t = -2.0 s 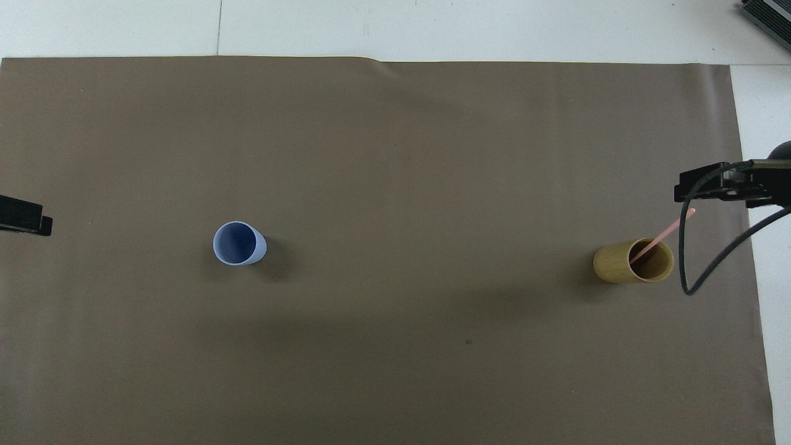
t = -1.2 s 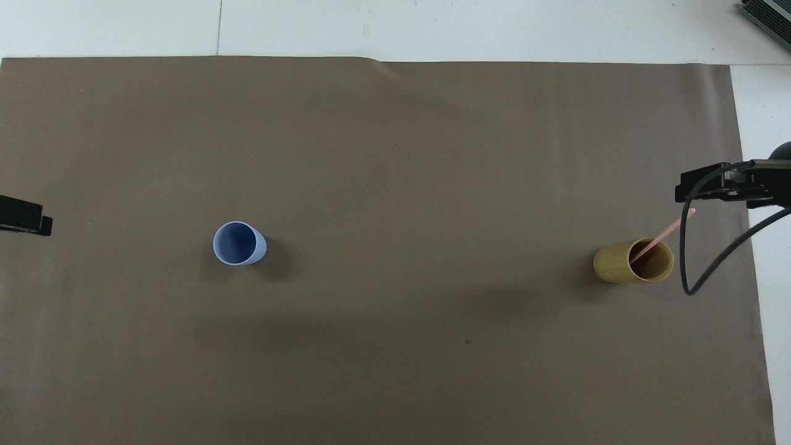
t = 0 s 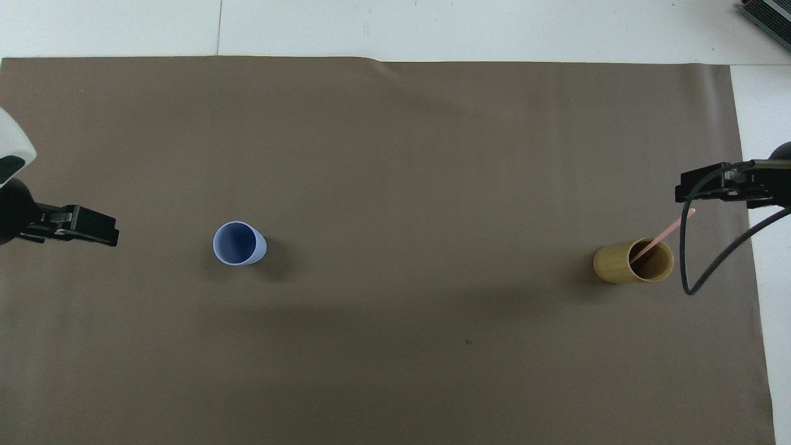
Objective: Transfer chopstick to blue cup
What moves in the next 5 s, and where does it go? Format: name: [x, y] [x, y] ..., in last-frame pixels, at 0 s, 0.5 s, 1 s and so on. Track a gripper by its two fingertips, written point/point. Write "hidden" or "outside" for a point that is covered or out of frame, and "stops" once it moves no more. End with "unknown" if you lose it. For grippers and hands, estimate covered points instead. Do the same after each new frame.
blue cup: [240, 244] [240, 244] [240, 244] [240, 244] [251, 242] [300, 234] [392, 253] [410, 257] [415, 256] [405, 247] [410, 252]
pink chopstick: [656, 241] [656, 241] [656, 241] [656, 241] [656, 241] [656, 241] [656, 241] [656, 241] [646, 239] [672, 232] [709, 227]
robot's left gripper: [112, 236]/[44, 234] [183, 227]/[127, 234] [233, 232]/[185, 239] [235, 240]/[210, 243] [233, 241]/[231, 241] [282, 232]/[280, 232] [368, 249]/[366, 249] [387, 253]/[385, 253] [395, 253]/[393, 253] [388, 233]/[352, 233] [320, 210]/[263, 215]
robot's right gripper: [749, 199]/[681, 193] [750, 199]/[682, 193] [750, 199]/[682, 193] [750, 199]/[682, 193] [764, 185]/[697, 176] [743, 173]/[682, 166] [713, 205]/[659, 201] [700, 216]/[670, 215] [674, 209]/[669, 208] [715, 196]/[710, 196] [756, 192]/[750, 191]

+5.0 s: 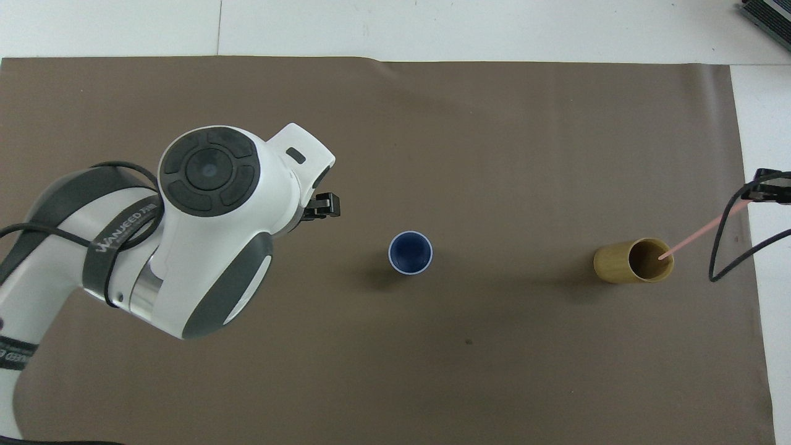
pink chopstick: [709, 227] [614, 232] [539, 237] [489, 237] [461, 236] [446, 244] [436, 246] [433, 241] stops
robot's left gripper: [320, 210]/[263, 215] [256, 202]/[195, 207] [158, 200]/[95, 198] [104, 198]/[32, 191] [69, 198]/outside [54, 196]/outside [58, 196]/outside [55, 200]/outside [48, 201]/outside stops
robot's right gripper: [756, 192]/[750, 191] [665, 203]/[661, 199] [586, 212]/[582, 207] [526, 216]/[522, 212] [498, 217]/[495, 213] [480, 226]/[476, 223] [465, 230]/[461, 227] [485, 234]/[454, 210] [574, 219]/[525, 191] [673, 202]/[609, 196] [686, 193]/[619, 188]

